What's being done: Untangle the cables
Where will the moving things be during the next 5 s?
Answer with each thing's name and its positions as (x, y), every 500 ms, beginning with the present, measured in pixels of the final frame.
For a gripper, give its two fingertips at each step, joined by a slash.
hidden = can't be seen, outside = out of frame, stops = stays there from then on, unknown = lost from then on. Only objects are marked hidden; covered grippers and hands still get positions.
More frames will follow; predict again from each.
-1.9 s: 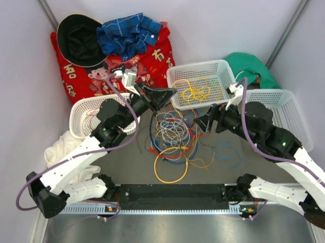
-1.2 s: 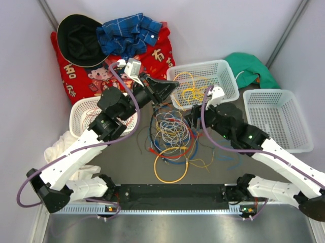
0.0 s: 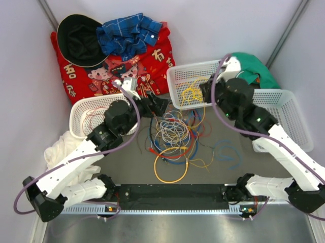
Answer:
thin yellow cable: (196, 107) (200, 89) (202, 82) (200, 91) (200, 89) stops
white cable: (173, 131) (173, 131) (173, 131) (173, 131) (173, 131) (173, 131) (174, 125) (194, 102) (193, 104) (192, 106) (185, 119)
robot's left gripper: (153, 98)/(169, 99) (135, 122)/(151, 118) (134, 130)/(149, 126) (135, 132)/(151, 127) (132, 131)/(147, 125) (129, 135)/(144, 128) (129, 134)/(143, 127) (135, 119)/(149, 115) (167, 116)/(178, 123) (190, 121)/(198, 133) (194, 116)/(194, 116)
robot's right gripper: (201, 85)/(201, 85) (206, 68)/(206, 68) (213, 64)/(213, 64) (197, 80)/(214, 83) (176, 123)/(188, 120) (173, 132)/(177, 131) (179, 109)/(179, 109) (212, 85)/(212, 85) (208, 91)/(208, 91) (205, 94)/(205, 94) (208, 100)/(220, 97)

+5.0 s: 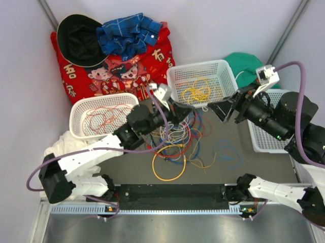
white cable: (185, 120) (178, 105) (179, 111) (180, 121) (177, 126) (175, 128) (174, 129) (182, 120) (240, 94) hidden hidden
robot's left gripper: (194, 108)/(194, 108) (195, 90)/(195, 90) (195, 97)/(195, 97) (196, 115)/(196, 115) (181, 123)/(181, 123) (180, 124)/(180, 124) (181, 126)/(181, 126) (170, 116)/(181, 131) (142, 119)/(159, 122) (138, 131)/(154, 130) (139, 135)/(155, 133)
robot's right gripper: (208, 103)/(222, 98) (203, 115)/(216, 109) (197, 111)/(208, 105) (198, 109)/(211, 104) (184, 110)/(192, 111) (172, 112)/(177, 114) (172, 112)/(173, 113) (189, 96)/(189, 96) (255, 64)/(255, 64) (290, 68)/(290, 68) (272, 86)/(285, 102)

